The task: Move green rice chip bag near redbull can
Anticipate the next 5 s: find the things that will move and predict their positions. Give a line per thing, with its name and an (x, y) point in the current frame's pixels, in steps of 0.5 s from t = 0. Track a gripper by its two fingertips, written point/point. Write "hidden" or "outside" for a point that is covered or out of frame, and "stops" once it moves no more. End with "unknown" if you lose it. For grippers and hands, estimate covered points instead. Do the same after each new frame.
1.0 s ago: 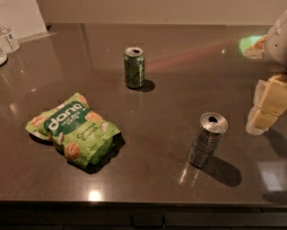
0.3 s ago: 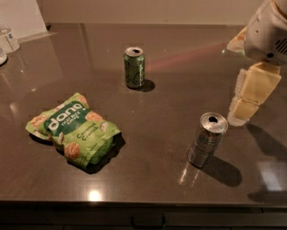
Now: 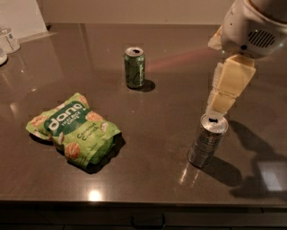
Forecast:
green rice chip bag: (74, 130) (74, 130) (74, 130) (74, 130) (74, 130) (74, 130) (74, 130) (74, 130) (75, 129) (83, 120) (91, 108)
robot gripper with yellow fingers: (213, 116)/(209, 45) (173, 117)/(179, 48) (138, 120)/(150, 53) (109, 126)/(130, 62) (88, 135)/(120, 73) (72, 145)/(114, 87) (66, 153)/(111, 97) (66, 156)/(106, 107) (72, 154)/(101, 118) (86, 136)/(102, 114) (100, 119)/(108, 102)

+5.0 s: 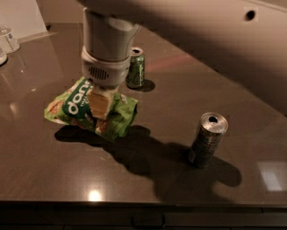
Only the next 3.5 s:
green rice chip bag: (91, 108) (105, 100) (121, 99) (134, 102) (147, 104) (157, 107) (162, 110) (166, 112)
robot gripper with yellow fingers: (100, 119)/(108, 102) (119, 111)/(123, 94) (140, 108)/(140, 91) (154, 107)/(151, 91) (167, 106)/(162, 91) (178, 107)/(170, 92) (185, 109)/(176, 94) (189, 111)/(179, 96)

